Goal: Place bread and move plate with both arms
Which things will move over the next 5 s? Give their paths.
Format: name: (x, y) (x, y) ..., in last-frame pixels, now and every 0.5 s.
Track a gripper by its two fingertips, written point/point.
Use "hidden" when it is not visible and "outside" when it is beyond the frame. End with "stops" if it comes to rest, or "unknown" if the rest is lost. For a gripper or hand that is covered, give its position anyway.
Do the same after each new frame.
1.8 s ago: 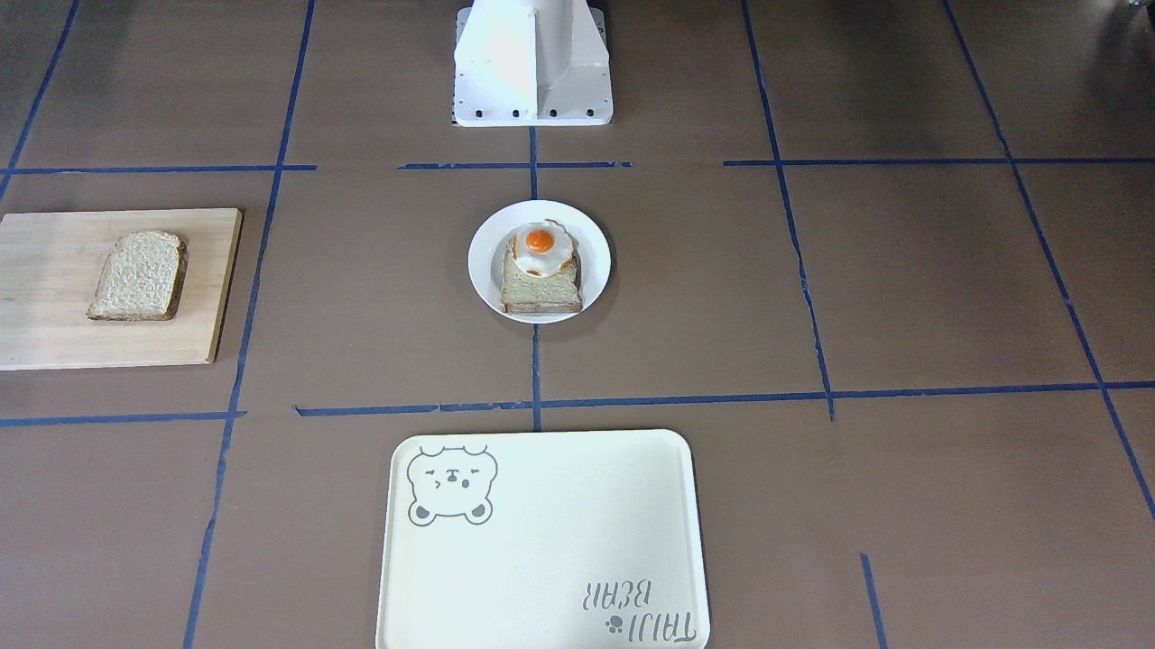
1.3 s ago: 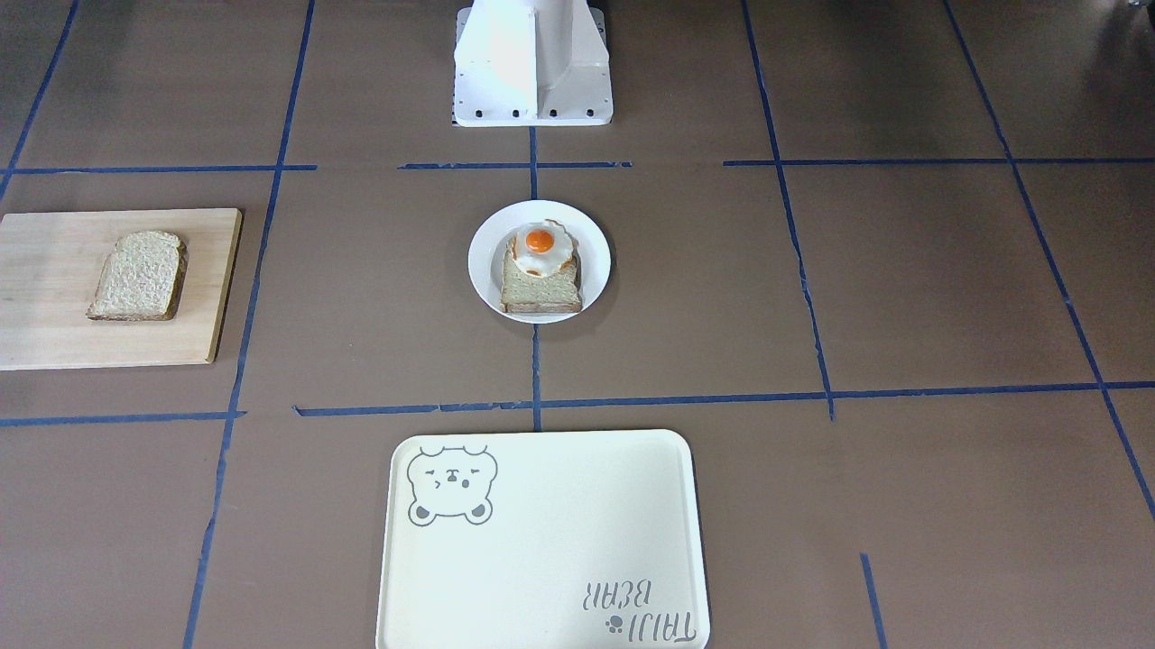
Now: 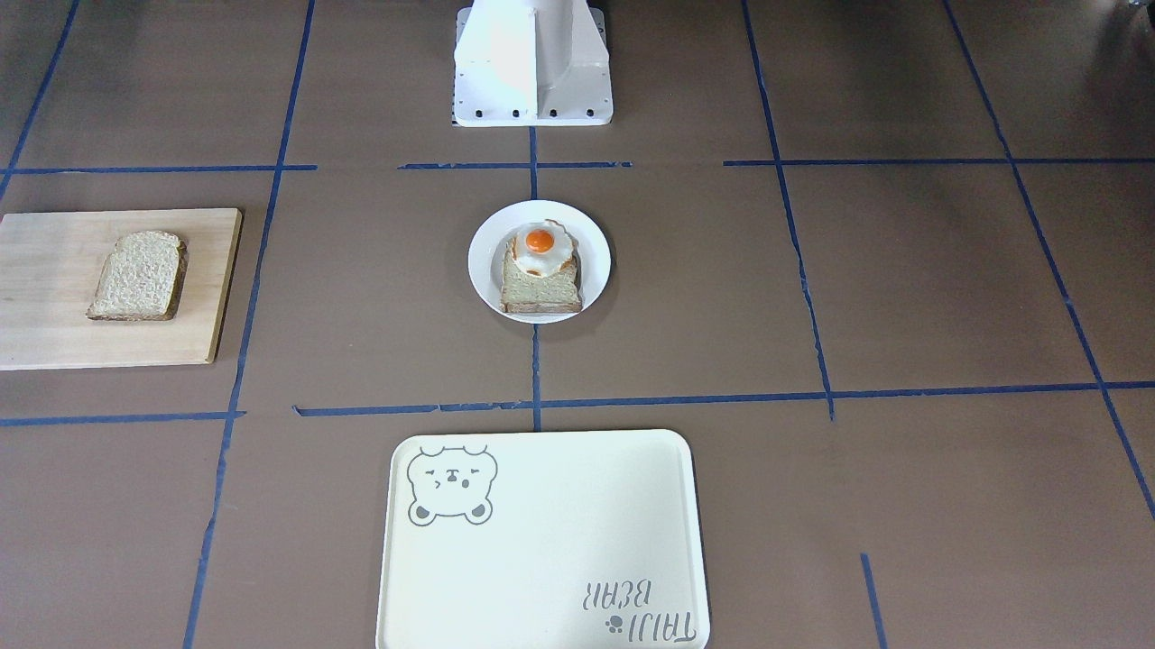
robot's right gripper: outside outside (51, 273)/outside (92, 284)/(36, 290) (113, 279)/(63, 286) (118, 279)/(71, 285) (120, 281)/(80, 286) (114, 283)/(96, 286) (116, 282)/(98, 285) (118, 282)/(103, 284) (120, 275)/(118, 275)

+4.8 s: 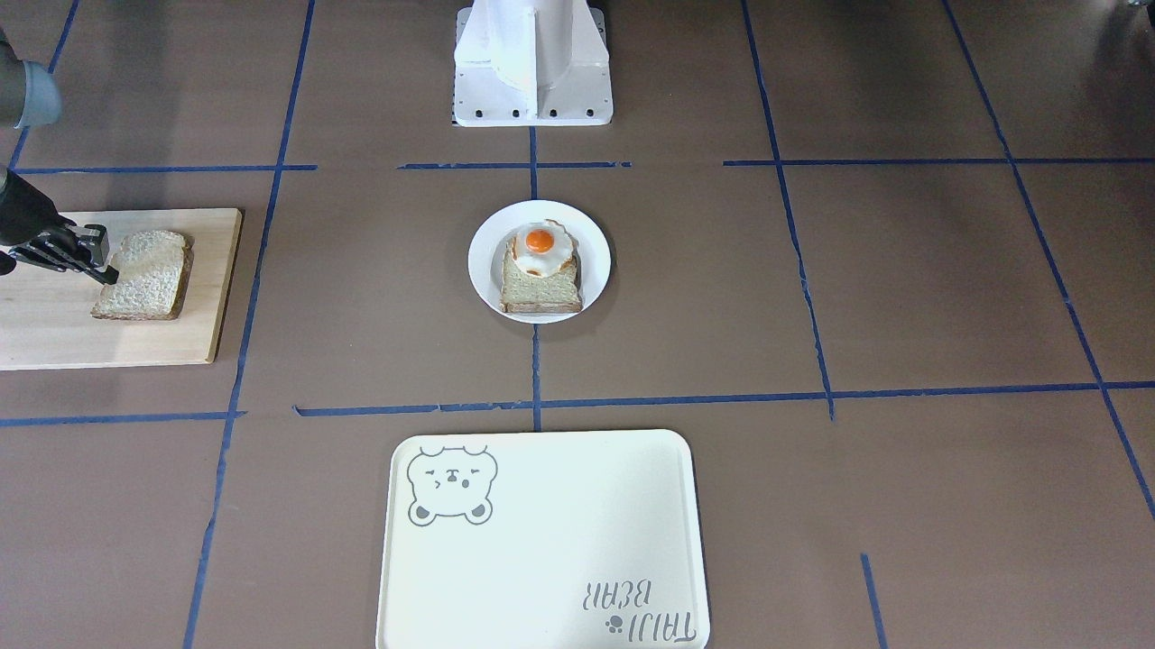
plain bread slice: (144, 276) (155, 265) (165, 255) (271, 252) (407, 252) (514, 253) (529, 254) (543, 256) stops
robot's left gripper: outside outside outside outside outside outside outside outside outside outside outside/(1142, 267)
robot's right gripper: (114, 281)/(112, 282) (120, 265)/(118, 265) (120, 246)/(119, 247) (221, 254)/(220, 255) (395, 247)/(394, 248) (492, 247)/(491, 248) (518, 241)/(517, 242) (512, 247)/(511, 248) (513, 248)/(498, 254) (483, 270)/(425, 284) (351, 301)/(278, 316)

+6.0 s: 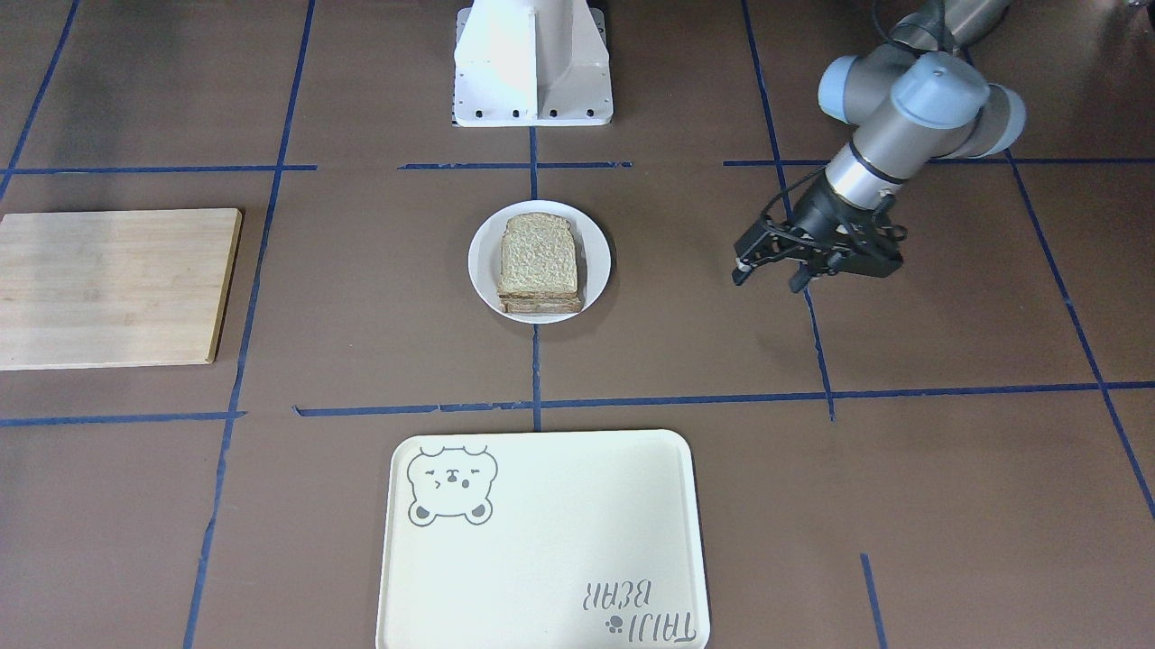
plain bread slice: (540, 256) (540, 256) (540, 256) (540, 256) (536, 256) (533, 256) (537, 270) (535, 278) (523, 344) (533, 450) (562, 566)
round white plate: (540, 261) (540, 261) (540, 261) (540, 261) (537, 262) (534, 263) (533, 263) (531, 271) (520, 340) (533, 443) (564, 551)
bread slice topped with egg: (541, 274) (541, 274) (541, 274) (541, 274) (538, 275) (534, 276) (539, 285) (538, 295) (530, 367) (544, 473) (576, 585)
robot's left gripper: (791, 288)/(738, 280) (661, 253)/(618, 246) (632, 253)/(600, 244) (609, 254)/(582, 250) (600, 255)/(578, 252) (590, 257)/(583, 257) (586, 254)/(584, 254) (586, 258)/(585, 257) (580, 306)/(579, 304) (603, 446)/(602, 446) (622, 522)/(620, 522)

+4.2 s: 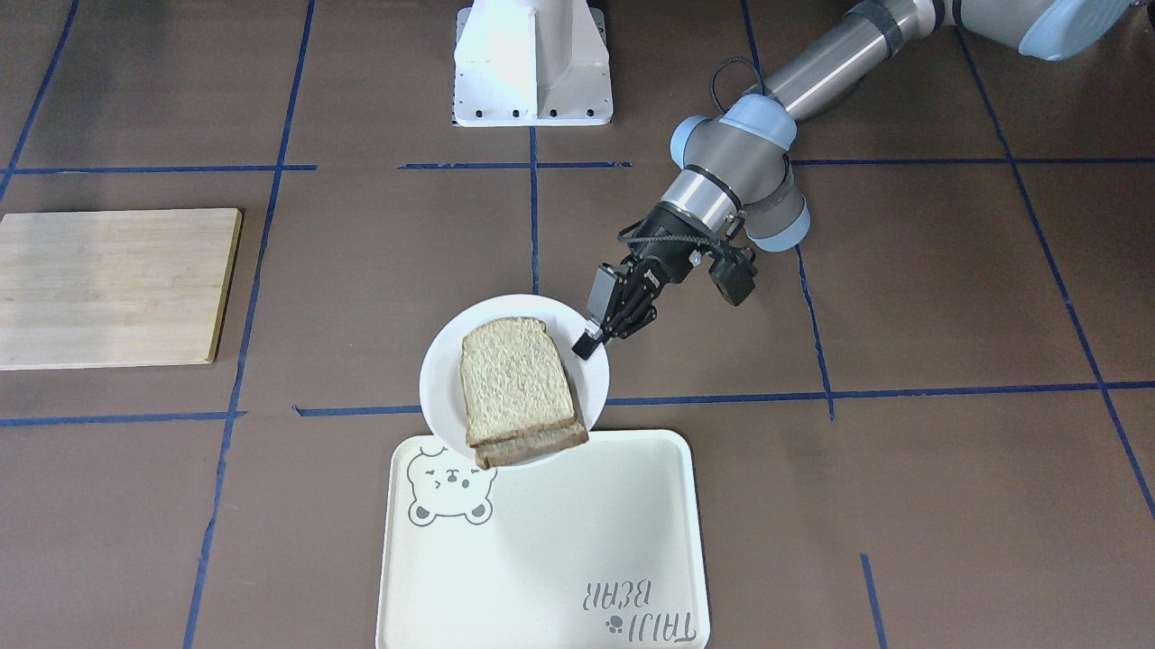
plain bread slice: (516, 380) (545, 497) (561, 575) (550, 568) (539, 560) stops
round white plate: (514, 379) (545, 487) (564, 559) (556, 552) (547, 546) stops
bread slice topped with egg: (525, 407) (557, 519) (576, 593) (567, 588) (558, 583) stops
robot's left gripper: (581, 356)/(580, 355) (617, 496)/(615, 496) (616, 523)/(614, 523) (599, 509)/(588, 514) (624, 467)/(588, 478) (717, 373)/(666, 370) (862, 342)/(790, 332) (1062, 300)/(981, 283) outside/(1153, 222) outside outside/(1149, 182)

